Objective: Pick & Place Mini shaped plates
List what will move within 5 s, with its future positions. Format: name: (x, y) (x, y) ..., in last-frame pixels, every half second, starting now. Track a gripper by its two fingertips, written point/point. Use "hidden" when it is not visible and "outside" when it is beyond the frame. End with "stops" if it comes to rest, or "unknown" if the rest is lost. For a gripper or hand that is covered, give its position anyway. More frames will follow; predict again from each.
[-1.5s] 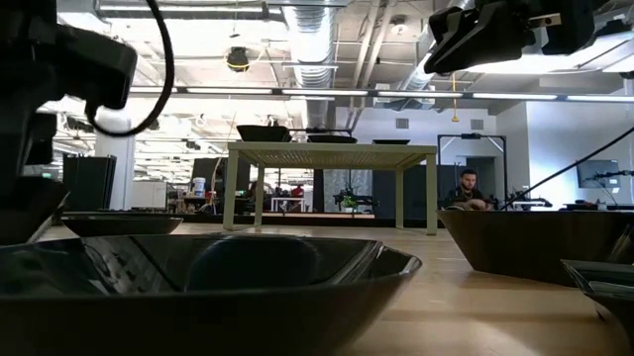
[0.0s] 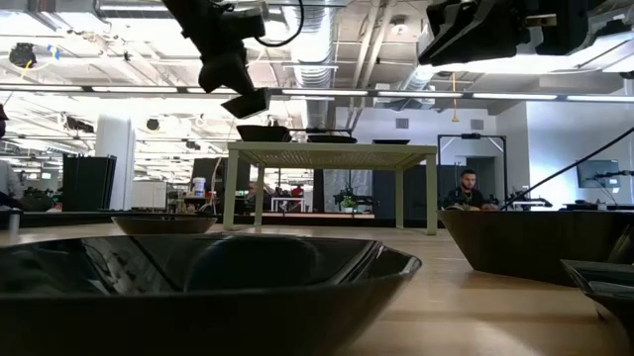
black square mini bowl: (247, 104) (253, 115) (260, 126) (263, 133) stops
black square mini bowl: (543, 246) (543, 246) (543, 246) (543, 246) (543, 246) (543, 246) (490, 216) (419, 174) (387, 168) (377, 159) (355, 133)
robot's left gripper: (253, 96)/(253, 97) (267, 102)/(267, 102) (270, 107)/(269, 110) (285, 78)/(285, 83) (288, 66)/(288, 70) (288, 66)/(289, 70) (295, 59)/(294, 58) (344, 49)/(337, 44) (365, 141)/(358, 142) (363, 153)/(357, 154) (360, 152)/(360, 152)
robot's right gripper: (430, 62)/(421, 61) (430, 61)/(421, 60) (430, 61)/(421, 61) (433, 61)/(423, 63) (613, 97)/(544, 123) outside/(597, 235) (585, 199)/(577, 199) (439, 147)/(439, 147) (423, 141)/(422, 141) (407, 128)/(407, 128) (402, 125)/(391, 126)

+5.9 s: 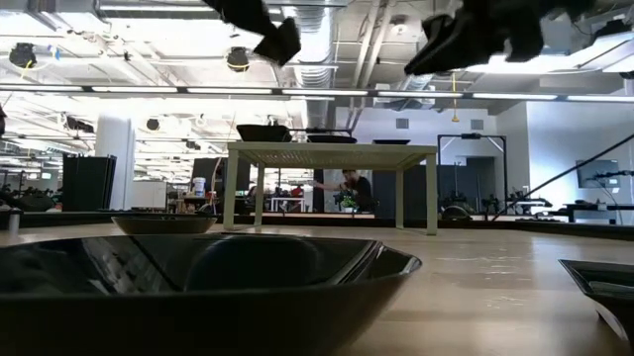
black square mini bowl: (278, 43) (276, 92) (271, 118) (267, 126) (267, 131) stops
black teardrop mini dish: (163, 225) (163, 225) (163, 225) (163, 225) (163, 225) (163, 225) (163, 225) (159, 225) (155, 217) (182, 198) (217, 177)
robot's left gripper: (283, 40)/(283, 40) (283, 105)/(283, 106) (271, 117)/(272, 118) (282, 106)/(284, 108) (300, 46)/(298, 41) (176, 170)/(167, 168) (150, 209)/(140, 208) (148, 212)/(139, 211) (145, 222)/(133, 221) (156, 233)/(146, 234) (170, 226)/(164, 227)
robot's right gripper: (413, 73)/(406, 71) (408, 96)/(403, 95) (410, 93)/(404, 92) (409, 93)/(404, 92) (408, 87)/(403, 88) stops

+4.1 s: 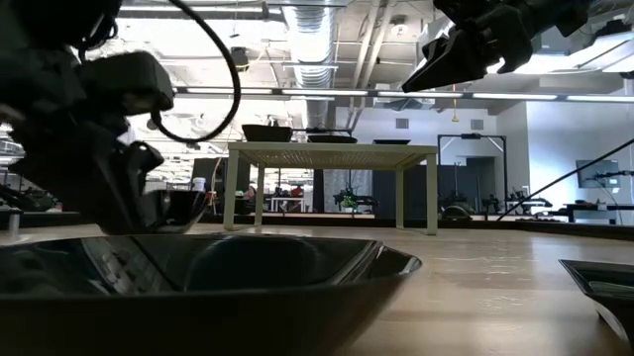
black teardrop mini dish: (155, 215) (189, 194) (224, 173) (255, 154) (271, 145) (287, 136) (295, 128) (301, 128) (331, 141) (354, 92) (350, 80)
robot's left gripper: (142, 235)/(131, 235) (164, 228)/(154, 230) (170, 225)/(168, 225) (276, 110)/(276, 110) (291, 99)/(290, 99) (292, 96)/(291, 96) (292, 98)/(292, 98) (296, 100)/(296, 100) (302, 102)/(299, 100) stops
robot's right gripper: (409, 88)/(403, 88) (409, 88)/(403, 88) (408, 87)/(403, 88) (384, 66)/(376, 67) (352, 105)/(340, 104) (340, 127)/(325, 129) (349, 119)/(333, 122) (341, 119)/(337, 119) (349, 128)/(348, 128) (398, 89)/(397, 89) (353, 80)/(353, 80)

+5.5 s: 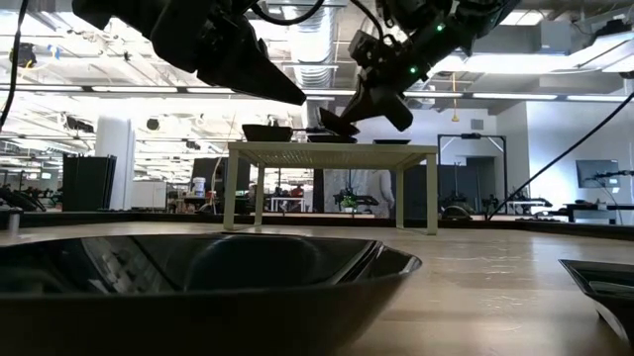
black teardrop mini dish: (338, 122) (334, 126) (332, 137) stops
black rectangular mini plate: (236, 242) (236, 242) (236, 242) (236, 242) (236, 242) (236, 242) (236, 242) (236, 242) (238, 237) (278, 203) (304, 173)
robot's left gripper: (305, 100)/(304, 99) (305, 100)/(304, 99) (306, 99)/(305, 97) (301, 83)/(298, 73) (272, 125)/(273, 106) (215, 190)/(220, 169) (198, 227)/(207, 215) (205, 244)/(215, 231) (217, 260)/(223, 251) (280, 191)/(280, 190) (305, 163)/(306, 162)
robot's right gripper: (341, 121)/(341, 121) (340, 120)/(340, 120) (339, 116)/(338, 110) (384, 74)/(378, 69) (449, 79)/(440, 81) (449, 73)/(438, 76) (449, 74)/(438, 75) (448, 73)/(438, 75) (447, 70)/(436, 72) (417, 76)/(403, 74) (378, 137)/(347, 122)

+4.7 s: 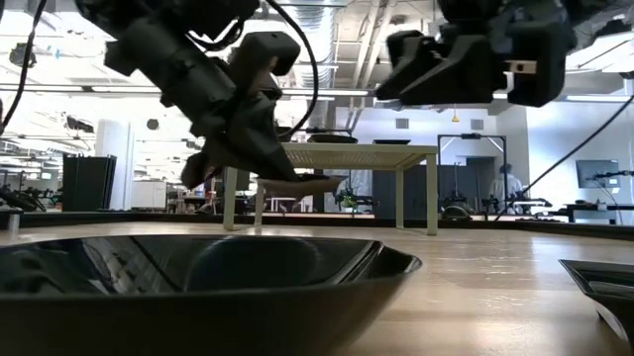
black rectangular mini plate: (300, 186) (306, 164) (312, 143) (312, 125) (316, 119) (338, 134) (369, 119) (394, 105) (393, 126) (392, 140) (392, 140)
robot's left gripper: (295, 183)/(295, 182) (308, 142)/(308, 141) (304, 146)/(304, 145) (311, 135)/(311, 134) (314, 135)/(316, 131) (312, 140)/(319, 127) (312, 140)/(319, 127) (315, 136)/(320, 123) (315, 134)/(321, 122) (316, 132)/(321, 118) (312, 119)/(316, 104)
robot's right gripper: (400, 98)/(378, 94) (351, 167)/(331, 146) (347, 132)/(332, 113) (333, 135)/(322, 118) (329, 131)/(326, 126) (348, 144)/(343, 138) (403, 98)/(401, 92) (397, 119)/(396, 116) (394, 132)/(393, 127) (393, 133)/(390, 122) (407, 82)/(390, 77)

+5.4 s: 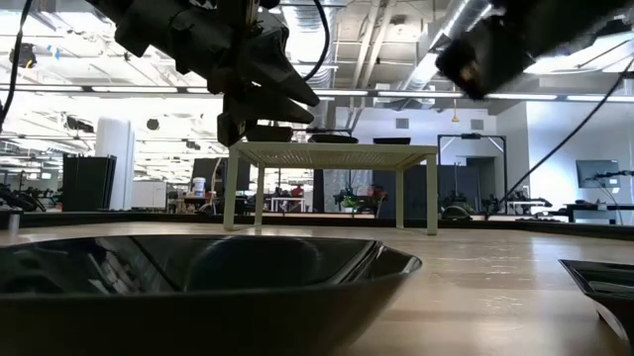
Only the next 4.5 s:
black rectangular mini plate: (622, 297) (622, 297) (622, 297) (620, 297) (591, 186) (478, 105) (403, 108) (396, 124) (397, 134) (396, 138)
robot's left gripper: (312, 120)/(317, 105) (313, 118)/(317, 104) (309, 111)/(312, 94) (311, 106)/(314, 89) (312, 103)/(316, 86) (314, 103)/(318, 86) (319, 107)/(324, 92) stops
robot's right gripper: (527, 53)/(484, 86) (632, 215)/(573, 242) outside/(603, 245) outside/(607, 300) (552, 218)/(550, 220) (437, 92)/(437, 92) (403, 106)/(403, 106) (393, 115)/(393, 115) (390, 125)/(390, 125) (390, 124)/(391, 126)

